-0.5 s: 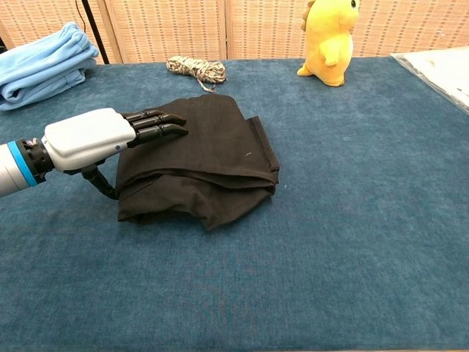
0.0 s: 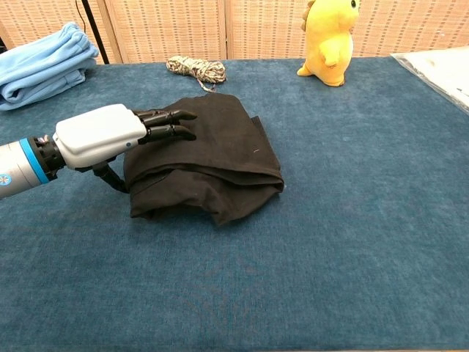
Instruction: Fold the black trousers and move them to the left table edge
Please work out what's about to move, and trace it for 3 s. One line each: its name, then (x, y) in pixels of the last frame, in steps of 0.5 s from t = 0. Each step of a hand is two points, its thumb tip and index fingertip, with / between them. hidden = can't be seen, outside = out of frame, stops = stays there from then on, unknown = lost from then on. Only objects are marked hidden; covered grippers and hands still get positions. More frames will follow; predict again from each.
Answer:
black trousers: (202, 159) (200, 153) (193, 142) (95, 110) (27, 131) (12, 153) (12, 162)
five-fingered robot hand: (130, 192)/(196, 138) (141, 167)/(183, 136) (141, 144)/(170, 125) (35, 97)/(60, 78) outside outside outside

